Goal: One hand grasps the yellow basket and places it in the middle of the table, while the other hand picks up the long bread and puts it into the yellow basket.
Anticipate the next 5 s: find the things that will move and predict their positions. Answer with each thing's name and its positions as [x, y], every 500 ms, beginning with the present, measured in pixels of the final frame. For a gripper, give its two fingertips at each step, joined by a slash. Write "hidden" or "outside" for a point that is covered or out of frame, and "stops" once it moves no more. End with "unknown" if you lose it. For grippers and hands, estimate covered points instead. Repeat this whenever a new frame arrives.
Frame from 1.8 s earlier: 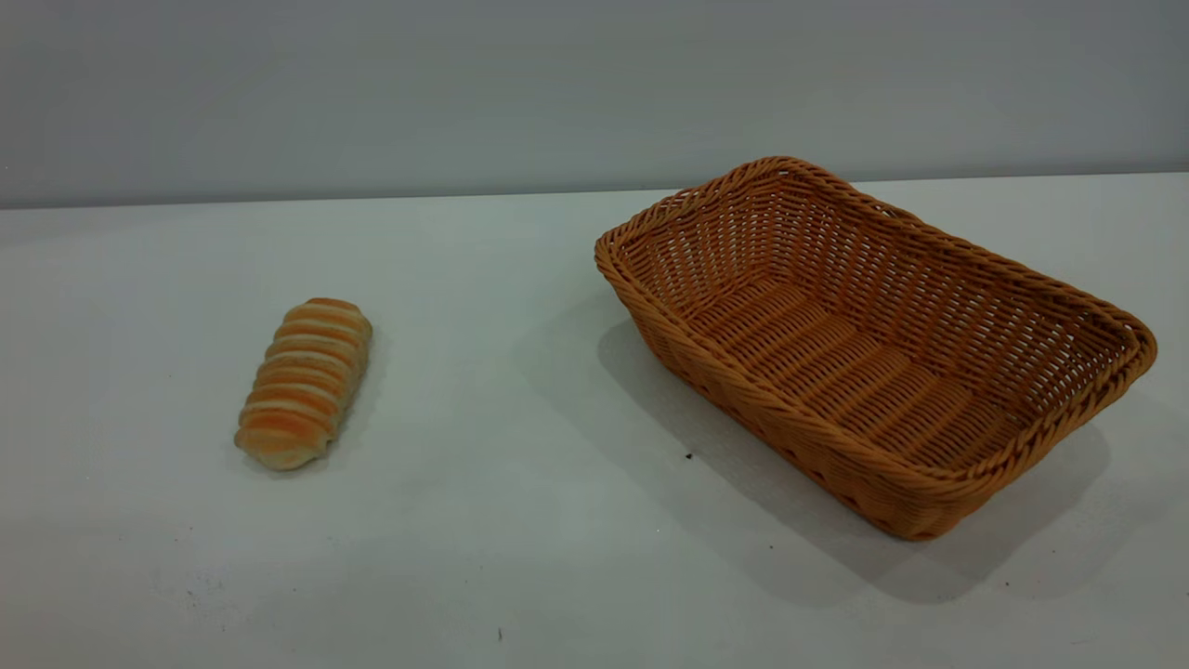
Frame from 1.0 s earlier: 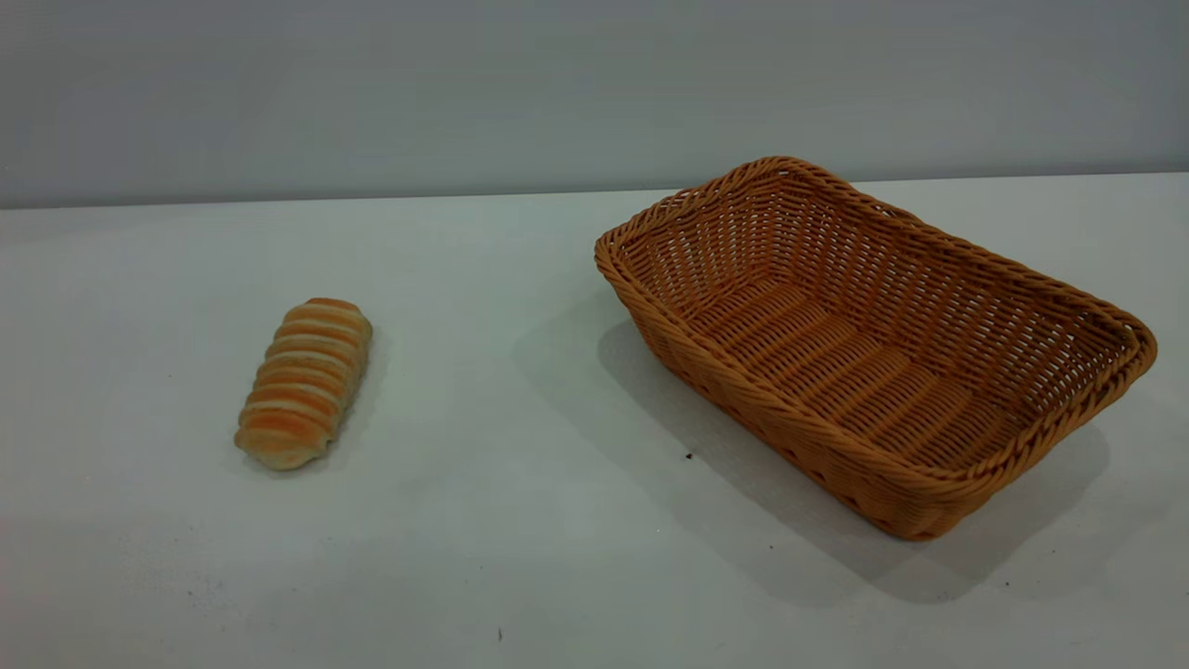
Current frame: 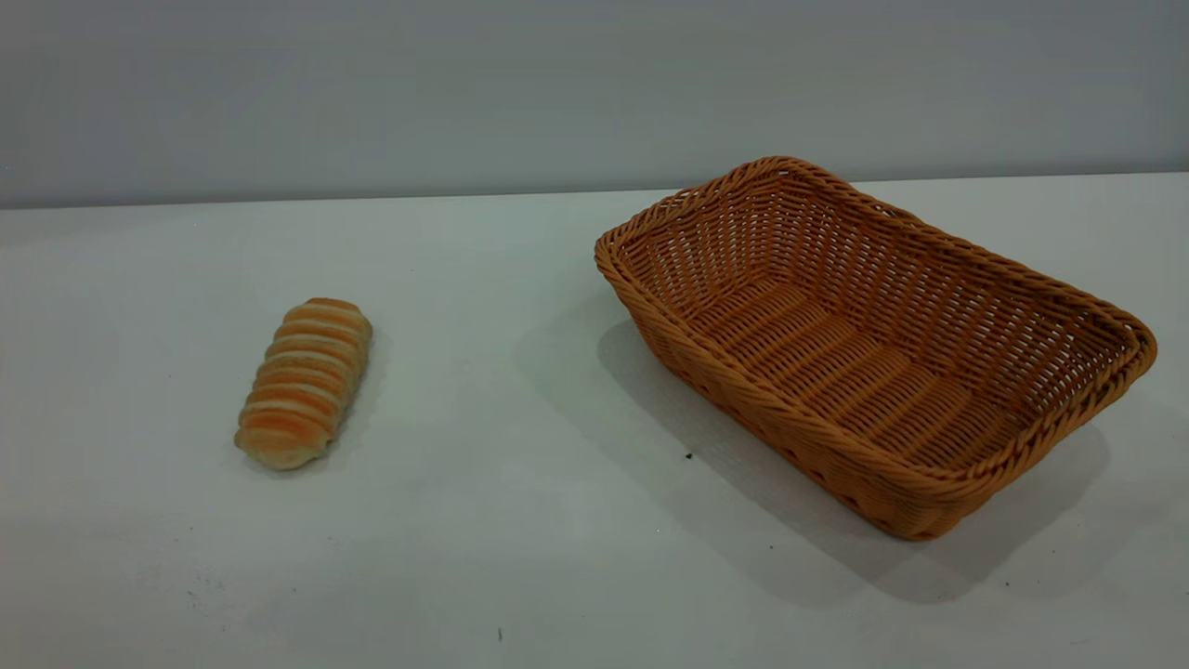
woven wicker basket: [869, 347] [869, 347] [869, 347] [869, 347] [869, 347] [846, 330] [793, 290] [640, 307] [602, 366] stops
robot's right gripper: outside outside outside [1111, 304]/outside [1053, 374]/[1136, 424] [993, 389]/[1051, 437] [983, 352]/[994, 361] [842, 298]/[854, 303] [789, 324]/[819, 335] [915, 176]/[976, 208] outside

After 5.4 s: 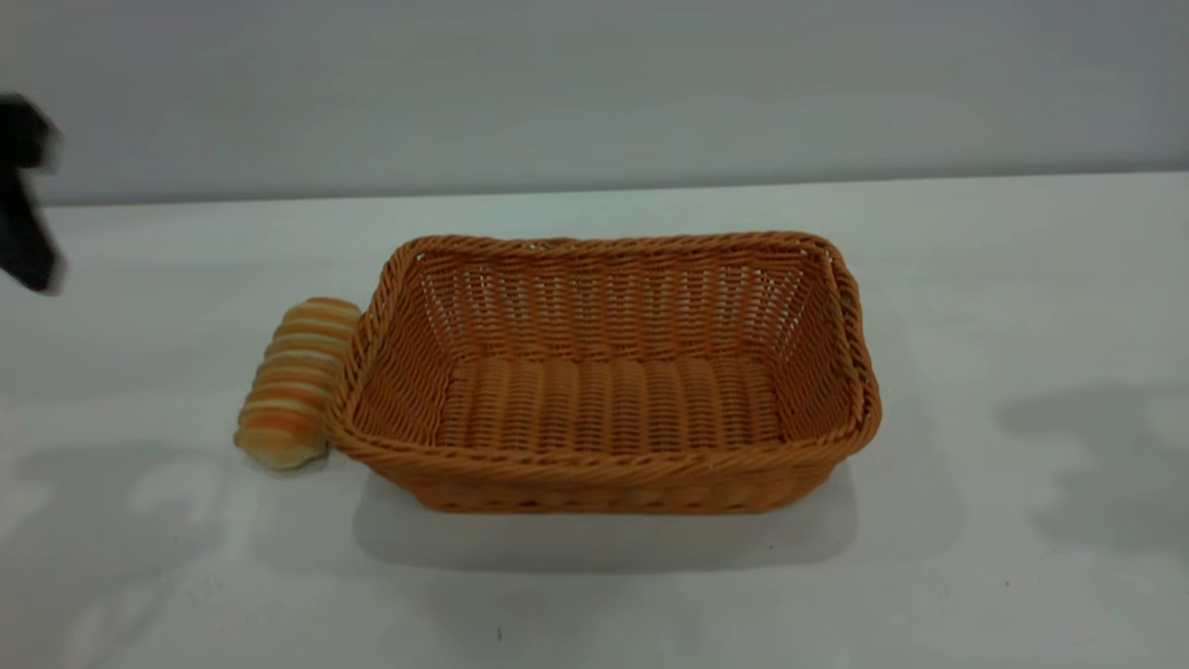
long ridged bread: [305, 383] [305, 383] [301, 383] [370, 338] [463, 278] [566, 350] [611, 423] stops
robot's left gripper: outside/[56, 279] [188, 376]/[262, 367] [252, 415]/[307, 410] [189, 188]/[196, 186] [456, 211]/[466, 214] [382, 150]/[449, 156] outside outside outside outside outside

